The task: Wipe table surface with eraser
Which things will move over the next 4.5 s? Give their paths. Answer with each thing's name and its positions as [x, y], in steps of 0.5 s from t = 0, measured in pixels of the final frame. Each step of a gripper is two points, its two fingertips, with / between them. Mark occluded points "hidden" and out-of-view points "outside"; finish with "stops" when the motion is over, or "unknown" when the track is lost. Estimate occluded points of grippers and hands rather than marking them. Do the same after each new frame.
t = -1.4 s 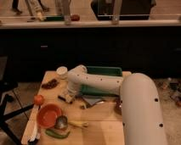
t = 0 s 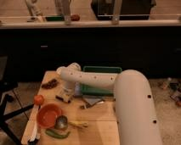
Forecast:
black eraser: [63, 99] [60, 99] [61, 101] [65, 99] [63, 98] [59, 101] [63, 101] [64, 98] [61, 98] [56, 100]
robot's right gripper: [68, 99]/[68, 98] [65, 98]/[65, 97] [65, 100]/[66, 99] [69, 99]/[70, 98] [67, 96]/[68, 95] [64, 99]/[64, 98] [68, 101]/[68, 100] [70, 97]/[70, 96] [66, 95]/[67, 94] [61, 99]/[62, 98]

